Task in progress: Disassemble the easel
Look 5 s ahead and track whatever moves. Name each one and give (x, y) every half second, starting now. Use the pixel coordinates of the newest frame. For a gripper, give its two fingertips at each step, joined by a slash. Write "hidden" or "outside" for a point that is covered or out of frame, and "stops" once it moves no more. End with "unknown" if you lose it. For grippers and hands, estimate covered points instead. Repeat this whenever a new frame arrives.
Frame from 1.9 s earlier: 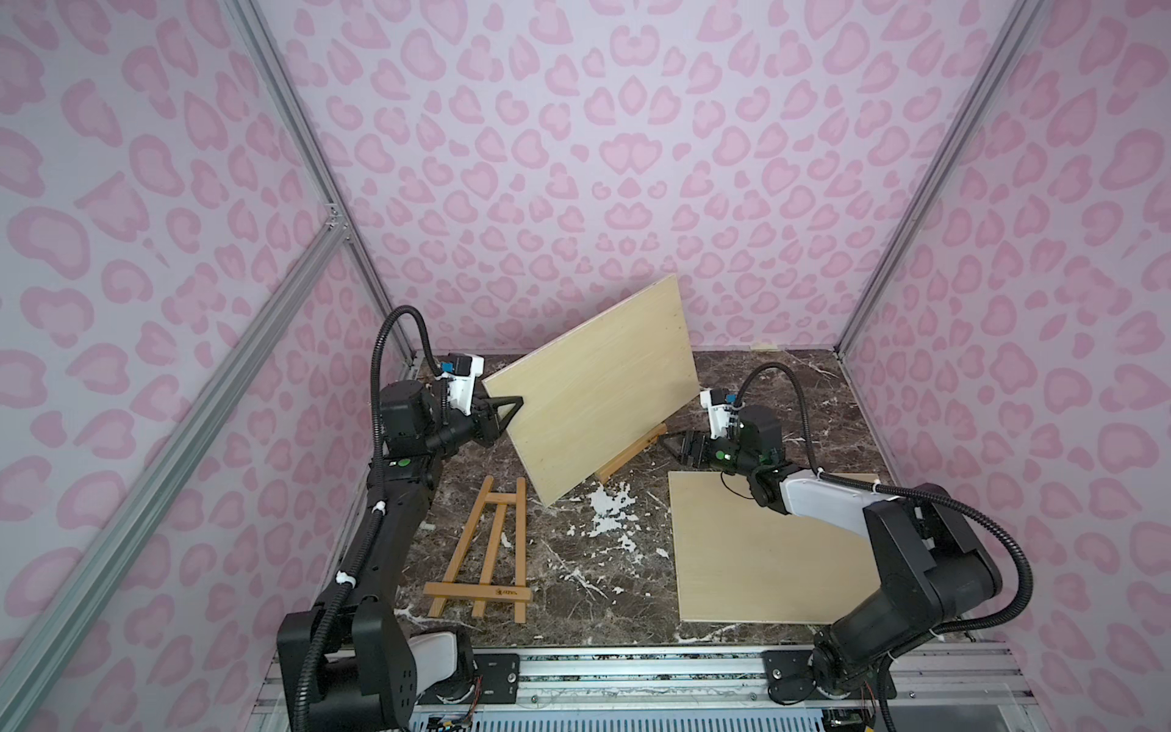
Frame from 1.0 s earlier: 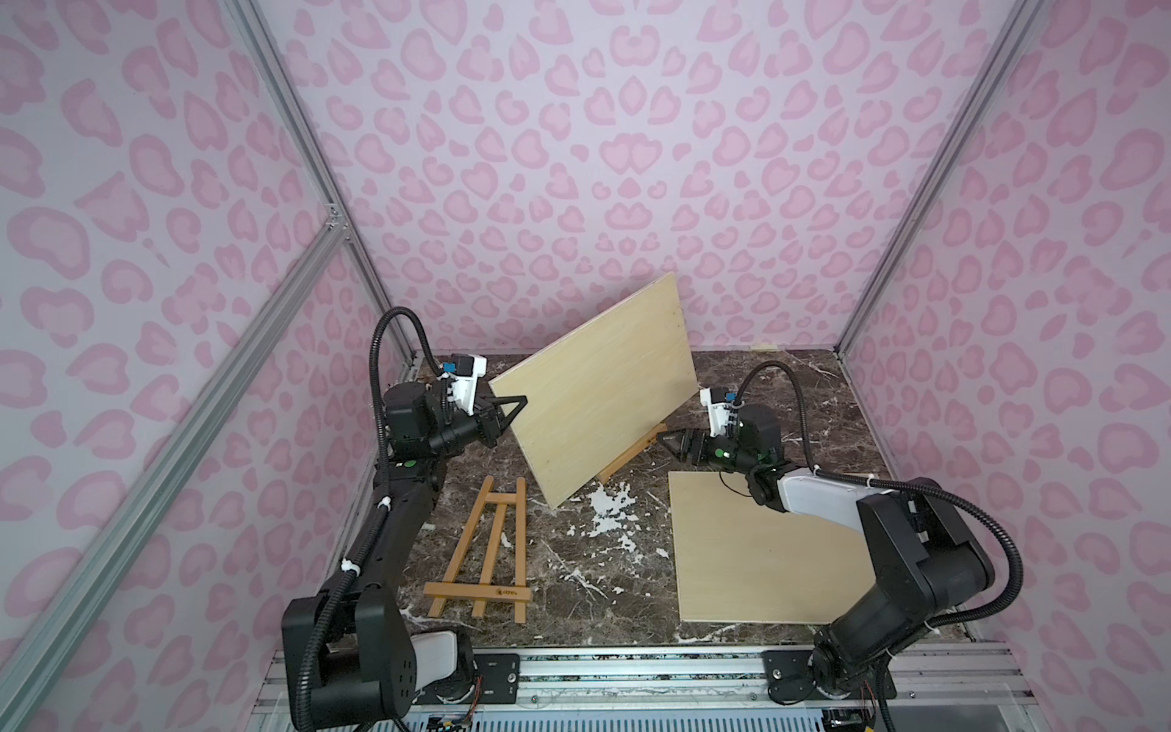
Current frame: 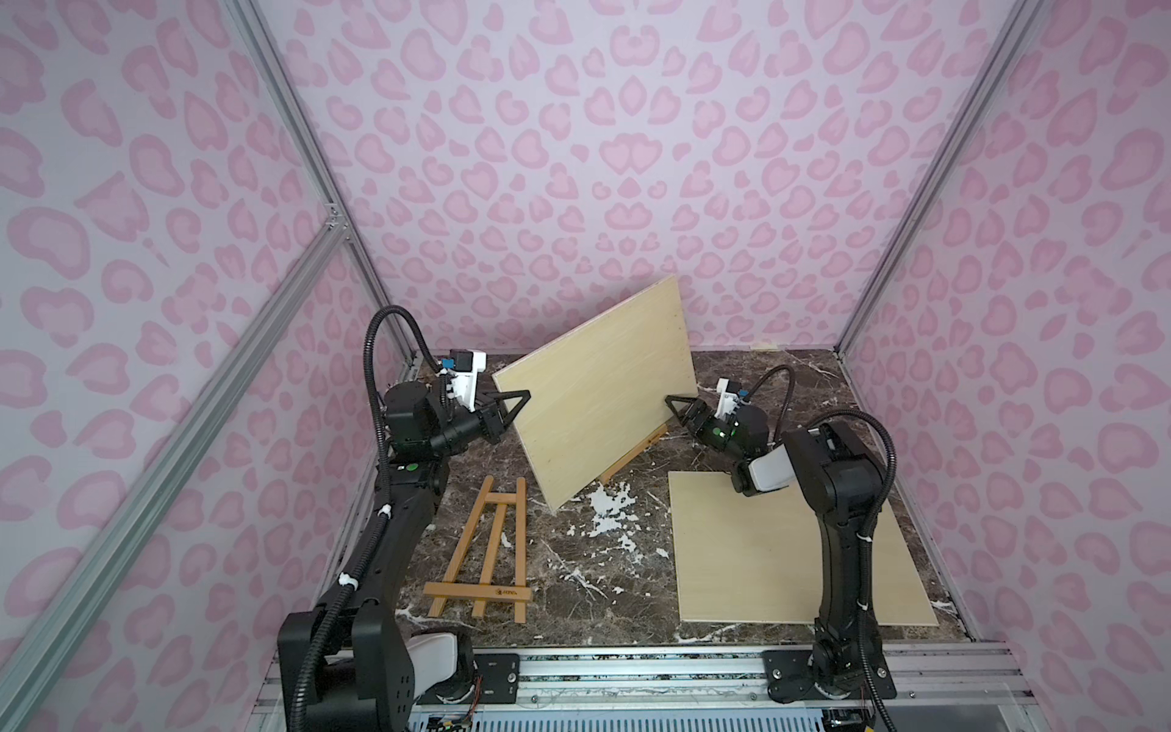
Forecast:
light plywood board: (604, 388) (619, 389) (635, 389) (660, 415) (690, 447) (688, 467) (686, 476) (692, 468) (694, 465) (697, 474) (709, 490)
robot's left gripper: (527, 393)/(530, 394) (528, 391)/(530, 393) (536, 387)/(538, 389) (561, 417)/(562, 419) (580, 457)/(582, 459) (590, 474)/(592, 476) (597, 470)/(599, 471) (604, 460)/(606, 461) (608, 458)/(610, 459) (610, 462)/(612, 463) (613, 473)/(614, 473)
robot's right gripper: (668, 398)/(680, 412) (669, 390)/(676, 404) (691, 377)/(694, 390) (728, 428)/(731, 445) (747, 463)/(755, 477) (742, 486)/(758, 506) (742, 485)/(766, 505) (781, 434)/(812, 455) (765, 415)/(789, 425) (759, 429)/(791, 435) (768, 460)/(805, 472)

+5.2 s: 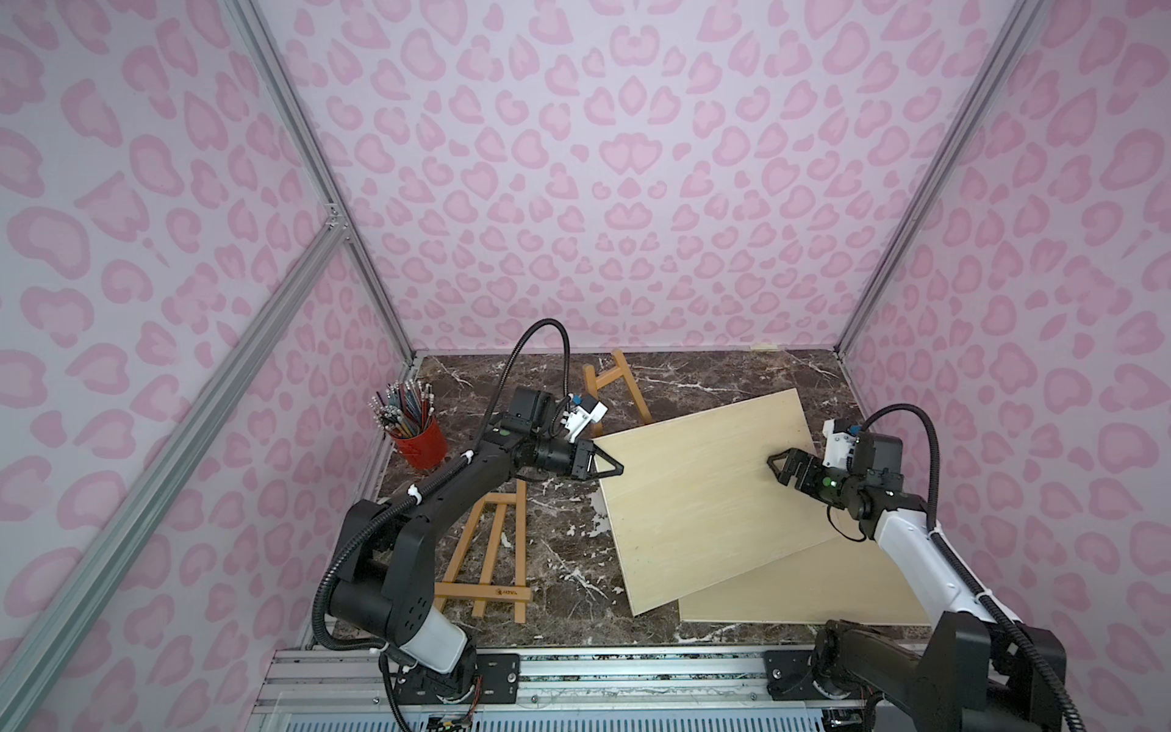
light plywood board: (714, 496) (737, 498) (752, 498) (764, 499) (773, 508) (782, 517) (787, 522) (785, 524) (776, 517) stops
robot's left gripper: (620, 471)/(621, 471) (644, 476)/(646, 477) (655, 475)/(657, 476) (660, 472)/(662, 472) (667, 476)/(671, 475) (676, 484)/(680, 483) (684, 490)/(688, 489) (682, 495)/(686, 494) (665, 487)/(669, 486) stops
robot's right gripper: (768, 460)/(803, 476) (744, 410)/(782, 419) (723, 385)/(765, 389) (734, 395)/(775, 397) (740, 411)/(780, 413) (756, 426)/(799, 433) (798, 448)/(841, 467) (809, 457)/(851, 480) (861, 465)/(900, 500) (875, 481)/(908, 518) (858, 475)/(889, 505)

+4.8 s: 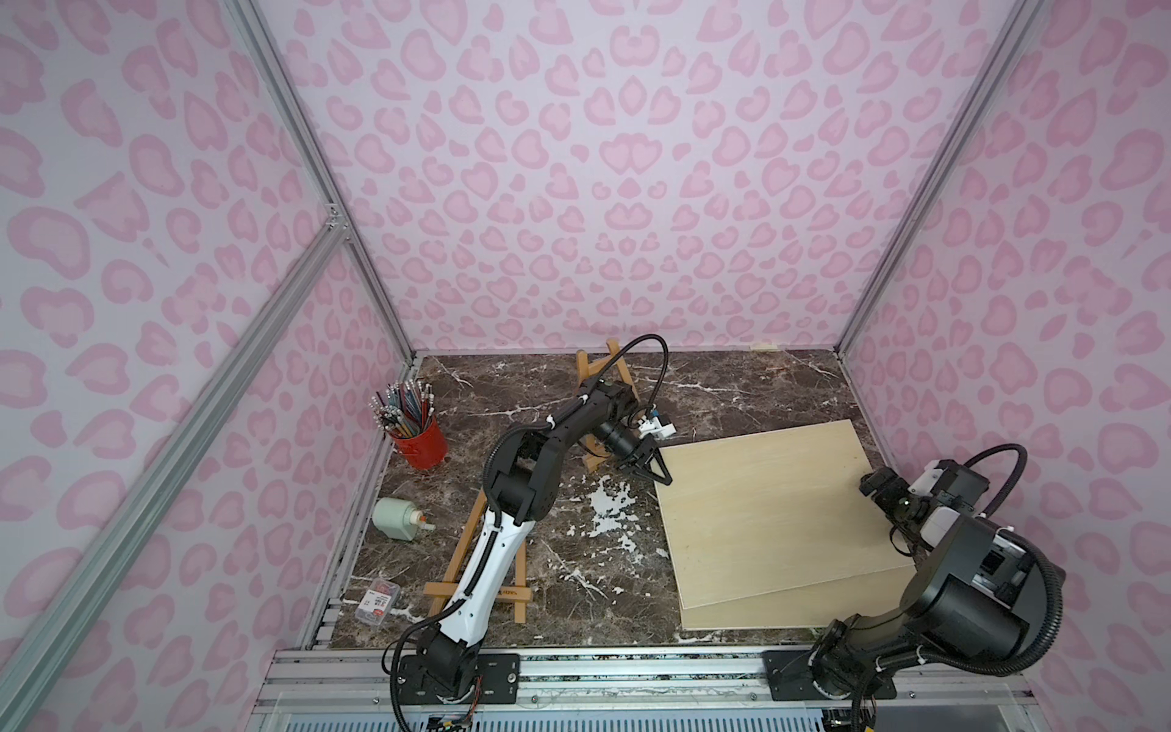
light plywood board: (776, 512) (776, 509) (779, 515) (782, 519) (785, 521) (785, 522) (785, 522) (783, 531) (783, 542) stops
robot's left gripper: (664, 483)/(668, 481) (665, 481)/(669, 479) (673, 486)/(677, 484) (666, 491)/(677, 491) (654, 475)/(674, 482) (646, 469)/(668, 479) (645, 468)/(669, 479) (643, 470)/(667, 482) (640, 471)/(665, 483) (635, 477)/(660, 490) (605, 482)/(632, 492)
robot's right gripper: (863, 479)/(895, 512) (845, 472)/(879, 499) (830, 470)/(864, 498) (819, 460)/(854, 485) (779, 438)/(817, 451) (752, 428)/(791, 432) (740, 435)/(777, 436) (741, 450)/(779, 452) (743, 462)/(781, 463) (734, 465)/(776, 465) (686, 449)/(726, 444)

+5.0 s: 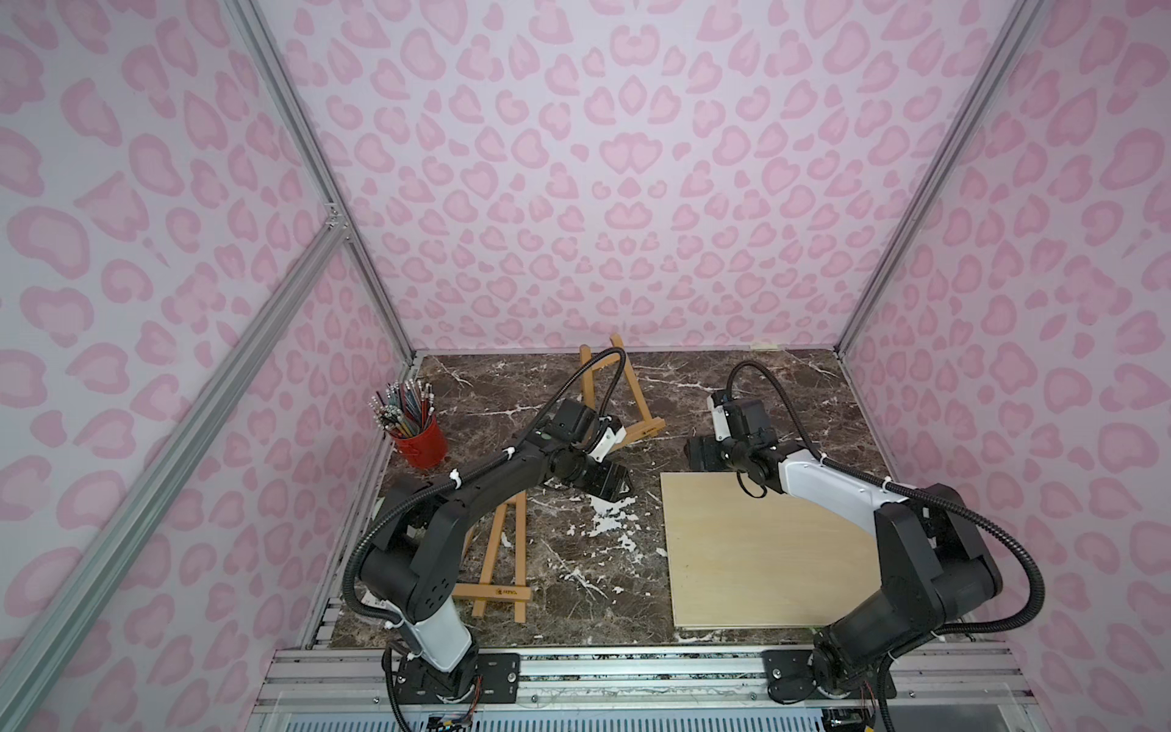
small wooden easel: (615, 397) (615, 397) (614, 400) (613, 410) (619, 429) (616, 453) (617, 452) (617, 457) (609, 511) (588, 541) (581, 546)
robot's left gripper: (605, 482)/(632, 492) (578, 479)/(608, 488) (567, 475)/(599, 483) (543, 461)/(576, 463) (518, 431)/(549, 427) (550, 428)/(558, 427) (592, 451)/(596, 450) (605, 455)/(610, 455) (528, 448)/(553, 445) (515, 450)/(544, 447) (504, 456)/(536, 451)
robot's right gripper: (686, 449)/(726, 444) (631, 414)/(665, 400) (627, 404)/(640, 397) (631, 407)/(637, 403) (641, 433)/(647, 428) (631, 452)/(636, 446) (629, 450)/(635, 445) (627, 453)/(633, 448) (627, 523)/(634, 520) (610, 550)/(617, 548) (609, 548)/(617, 546)

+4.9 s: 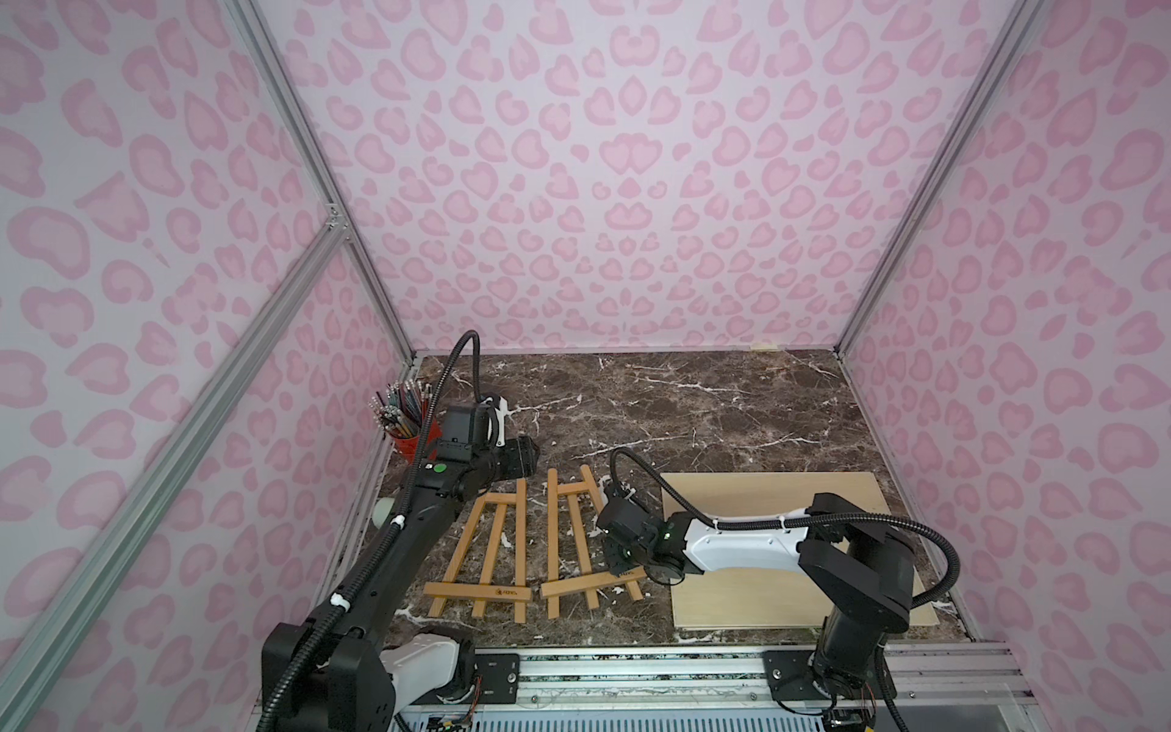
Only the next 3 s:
robot's left gripper: (507, 455)/(538, 450) (503, 459)/(535, 453) (496, 466)/(531, 463) (491, 462)/(527, 462) (487, 452)/(522, 456) (490, 454)/(523, 460) (474, 457)/(508, 459)
robot's right gripper: (609, 548)/(616, 546) (606, 548)/(623, 542) (632, 496)/(671, 486) (751, 441)/(797, 443) (771, 446)/(817, 448) stops

